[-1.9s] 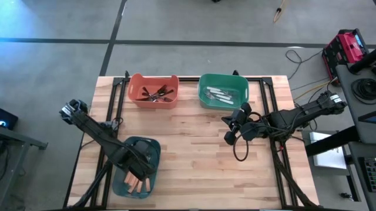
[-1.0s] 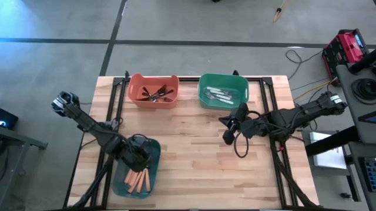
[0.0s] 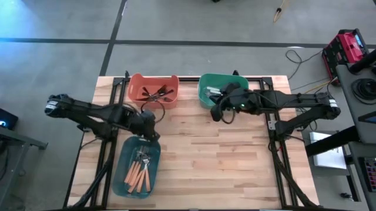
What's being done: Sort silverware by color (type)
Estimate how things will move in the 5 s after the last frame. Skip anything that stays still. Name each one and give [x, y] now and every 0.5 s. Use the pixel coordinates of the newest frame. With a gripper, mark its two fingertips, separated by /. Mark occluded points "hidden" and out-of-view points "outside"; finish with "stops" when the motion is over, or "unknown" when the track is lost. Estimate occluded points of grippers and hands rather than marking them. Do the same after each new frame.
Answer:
robot's left gripper: [153, 133]/[154, 134] [155, 112]/[155, 112] [162, 91]/[162, 92] [161, 90]/[162, 91] [156, 90]/[157, 91] [156, 88]/[158, 90] [157, 88]/[160, 91] [157, 83]/[160, 86] [156, 80]/[159, 82] [150, 84]/[152, 88] [149, 86]/[152, 90]
robot's right gripper: [210, 97]/[210, 97] [213, 86]/[213, 86] [217, 62]/[217, 62] [224, 49]/[224, 49] [225, 42]/[225, 42] [227, 36]/[227, 36] [227, 36]/[227, 36] [225, 37]/[225, 37] [207, 45]/[207, 45] [208, 52]/[208, 52] [208, 51]/[208, 51]

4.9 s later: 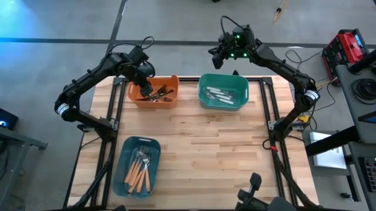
robot's left gripper: [149, 86]/[152, 90] [149, 82]/[152, 87] [156, 78]/[159, 82] [153, 92]/[157, 94] [155, 89]/[158, 92] [159, 93]/[161, 96] [159, 92]/[161, 95] [158, 91]/[162, 93] [156, 91]/[161, 93] [160, 84]/[163, 86] [160, 83]/[163, 85]
robot's right gripper: [208, 51]/[208, 51] [209, 51]/[209, 51] [212, 41]/[212, 41] [214, 37]/[214, 37] [214, 37]/[214, 37] [214, 36]/[214, 36] [214, 36]/[214, 36] [214, 36]/[214, 36] [214, 36]/[214, 36] [214, 37]/[214, 37] [207, 52]/[207, 52]

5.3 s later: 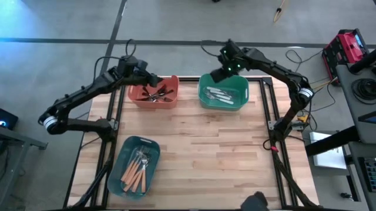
robot's right gripper: [217, 75]/[217, 75] [222, 92]/[222, 92] [219, 94]/[219, 94] [218, 95]/[219, 95] [218, 93]/[218, 93] [218, 94]/[218, 94] [218, 96]/[218, 96] [217, 94]/[217, 94] [216, 90]/[216, 90] [218, 93]/[218, 93] [217, 87]/[217, 87]

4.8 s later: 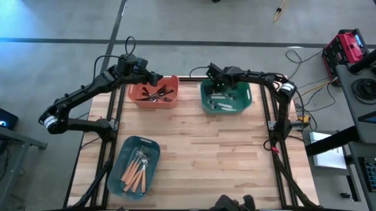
robot's left gripper: [160, 76]/[163, 77] [158, 91]/[161, 91] [158, 97]/[158, 97] [157, 93]/[157, 93] [160, 92]/[160, 92] [161, 90]/[161, 90] [163, 89]/[163, 89] [161, 93]/[161, 93] [158, 93]/[158, 93] stops
robot's right gripper: [217, 91]/[217, 91] [216, 78]/[216, 78] [217, 73]/[217, 73] [218, 68]/[218, 68] [221, 65]/[221, 65] stops

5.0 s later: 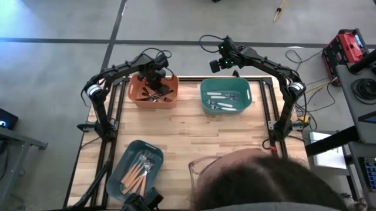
robot's left gripper: [156, 92]/[159, 94] [158, 87]/[160, 89] [162, 81]/[164, 82] [153, 77]/[155, 78] [150, 73]/[151, 75] [147, 76]/[149, 77] [155, 93]/[157, 95] [159, 92]/[161, 93] [158, 93]/[160, 93] [159, 87]/[161, 88] [159, 88]/[160, 90]
robot's right gripper: [221, 64]/[221, 64] [218, 62]/[218, 62] [204, 48]/[204, 48] [191, 47]/[191, 47] [173, 64]/[173, 64] [170, 79]/[170, 79] [173, 71]/[173, 71] [180, 60]/[180, 60] stops

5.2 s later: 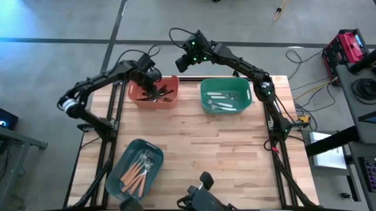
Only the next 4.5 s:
robot's left gripper: [156, 90]/[158, 92] [153, 82]/[154, 84] [154, 80]/[156, 81] [155, 84]/[157, 85] [155, 88]/[157, 89] [155, 90]/[157, 91] [155, 90]/[157, 91] [155, 88]/[157, 89] [157, 94]/[159, 95] [159, 89]/[161, 89]

